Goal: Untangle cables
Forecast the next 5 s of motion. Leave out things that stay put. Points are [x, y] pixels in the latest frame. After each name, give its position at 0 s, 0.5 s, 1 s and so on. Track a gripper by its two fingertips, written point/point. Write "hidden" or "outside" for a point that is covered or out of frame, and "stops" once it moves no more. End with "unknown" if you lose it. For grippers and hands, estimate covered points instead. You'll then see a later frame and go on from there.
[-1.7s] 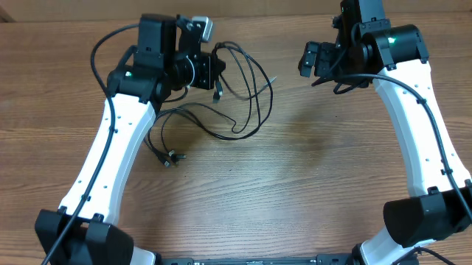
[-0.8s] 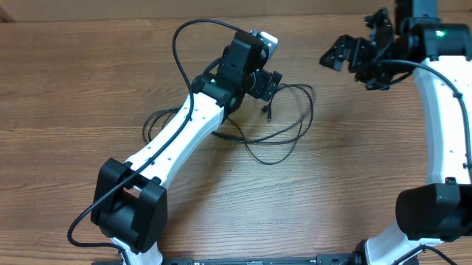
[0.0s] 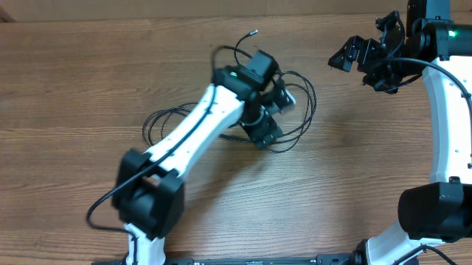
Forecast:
thin black USB cable: [240, 121] [240, 121] [240, 121] [240, 121] [238, 120] [232, 114] [226, 108] [220, 93] [215, 40] [164, 59] [80, 80]
black USB cable: [235, 110] [235, 110] [235, 110] [235, 110] [235, 110] [235, 110] [235, 110] [237, 111] [252, 116] stops
black cable with silver tip: [237, 120] [237, 120] [237, 120] [237, 120] [237, 120] [237, 120] [237, 120] [240, 121] [255, 125] stops
robot's left gripper: [255, 119]/[273, 142] [268, 136]/[277, 157] [266, 141]/[274, 160] [265, 148]/[271, 164] [261, 150]/[265, 161] [266, 139]/[273, 156] [263, 162]/[263, 162] [255, 55]/[255, 55] outside outside outside
robot's right gripper: [331, 64]/[361, 79] [331, 67]/[361, 83] [331, 67]/[361, 83] [331, 67]/[361, 83] [331, 68]/[361, 84] [331, 68]/[361, 84] [331, 69]/[361, 85] [330, 69]/[360, 85] [310, 67]/[338, 79] [295, 68]/[323, 78] [296, 68]/[324, 78]

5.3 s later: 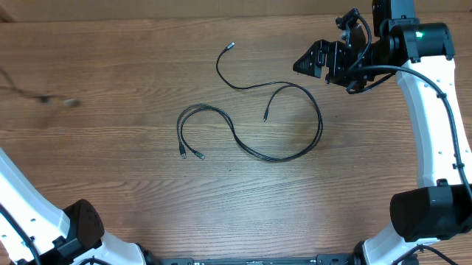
thin black USB cable: [26, 93] [32, 107] [39, 120] [43, 129] [43, 129] [43, 129] [43, 130] [41, 139] [41, 144] stops
robot's left gripper: outside outside [16, 106]/[38, 77] outside/[14, 33] [146, 42]/[178, 39] [259, 89]/[278, 104] [281, 117]/[292, 128] [284, 133]/[293, 143] [292, 147]/[298, 156] [289, 149]/[296, 158] [284, 157]/[288, 162]
robot's right gripper: [296, 68]/[324, 78] [298, 72]/[327, 82] [299, 74]/[329, 84] [300, 62]/[329, 70] [338, 55]/[370, 73] [376, 63]/[408, 84] [379, 57]/[413, 77] [395, 54]/[428, 75] stops

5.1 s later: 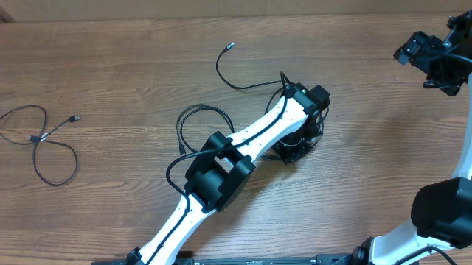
black USB cable: [252, 116] [252, 116] [252, 116] [252, 116] [251, 112] [245, 90] [234, 77] [229, 77] [228, 80] [227, 83] [226, 84]
black cable with silver tip: [255, 125] [255, 125] [255, 125] [255, 125] [255, 122] [251, 97] [240, 80] [232, 78] [229, 82] [229, 85] [228, 87]
robot's left gripper: [283, 159]/[288, 164] [298, 145]/[300, 147] [291, 149]/[300, 159] [294, 154]/[298, 160] [294, 159]/[295, 159] [297, 79]/[297, 79] [261, 19]/[261, 19] [264, 24]/[264, 24] [263, 37]/[264, 37] [260, 47]/[260, 47] [257, 45]/[257, 45]
robot's right gripper: [397, 55]/[430, 76] [391, 54]/[422, 76] [389, 57]/[420, 80] [389, 58]/[419, 81] [389, 59]/[419, 82] [370, 51]/[391, 76] [300, 57]/[321, 66] [259, 52]/[273, 51] [254, 55]/[262, 55] [255, 62]/[265, 62] [266, 61]/[277, 61]

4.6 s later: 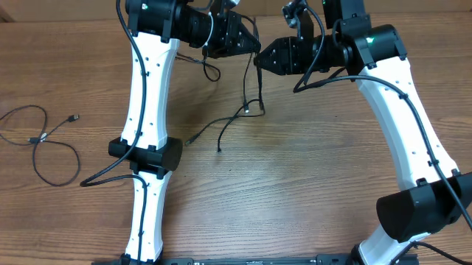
black USB cable: [227, 84] [226, 84] [225, 84] [225, 84] [229, 84] [231, 86] [223, 70] [224, 67] [195, 46] [130, 39] [97, 70]
black cable with silver tip: [229, 85] [228, 87] [227, 88] [227, 88] [230, 92] [228, 102] [224, 100] [225, 105] [253, 100] [297, 88] [298, 85]
robot's left gripper: [259, 46]/[259, 46] [257, 45]/[257, 45] [253, 46]/[253, 46] [259, 46]/[260, 46] [264, 47]/[265, 47] [268, 48]/[268, 48] [240, 20]/[240, 20] [239, 24]/[239, 24] outside outside outside
robot's right gripper: [258, 62]/[268, 62] [265, 61]/[277, 61] [262, 65]/[279, 63] [263, 64]/[281, 60] [263, 56]/[281, 52] [268, 56]/[272, 56] [268, 72]/[289, 70] [249, 94]/[250, 93] [294, 81]/[294, 81] [378, 85]/[378, 85] [362, 87]/[362, 87]

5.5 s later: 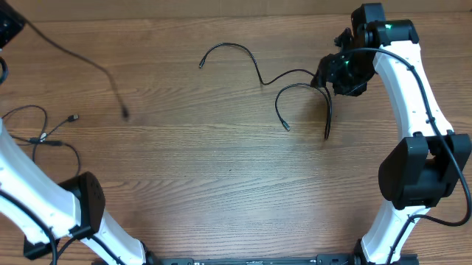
black USB cable: [48, 77] [38, 85] [46, 102] [52, 116] stops
black cable with silver tip: [277, 86] [277, 86] [277, 86] [277, 86] [274, 101] [274, 103] [274, 103] [273, 104] [270, 99] [268, 94] [249, 69]
robot's left gripper: outside outside [9, 73]/[23, 50] [25, 60]/[45, 32] [160, 30]/[190, 19] [249, 73]/[278, 69] [260, 113]/[288, 115] [236, 111]/[267, 109] [248, 132]/[264, 131] [251, 104]/[252, 104] [224, 36]/[224, 36]
robot's right gripper: [312, 85]/[333, 91] [307, 84]/[337, 93] [307, 85]/[337, 94] [306, 85]/[338, 94] [319, 52]/[348, 68] [373, 41]/[397, 66] [375, 47]/[402, 72] [375, 49]/[402, 73] [375, 49]/[402, 73] [375, 50]/[403, 73] [360, 53]/[389, 73]

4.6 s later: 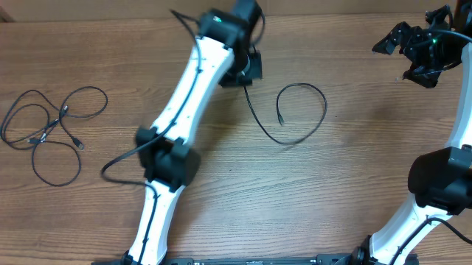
black cable with silver tip: [267, 93] [245, 63] [65, 118] [67, 115] [69, 113] [71, 110] [74, 107] stops
robot's left gripper: [249, 85]/[249, 85] [192, 19]/[192, 19] outside outside [14, 88]/[38, 54] [104, 95]/[133, 82] [124, 131]/[146, 122] [115, 131]/[146, 127] [115, 141]/[136, 142] [122, 151]/[137, 152] [105, 149]/[108, 149]
robot's right gripper: [375, 50]/[402, 74] [357, 53]/[387, 73] [351, 56]/[382, 74] stops

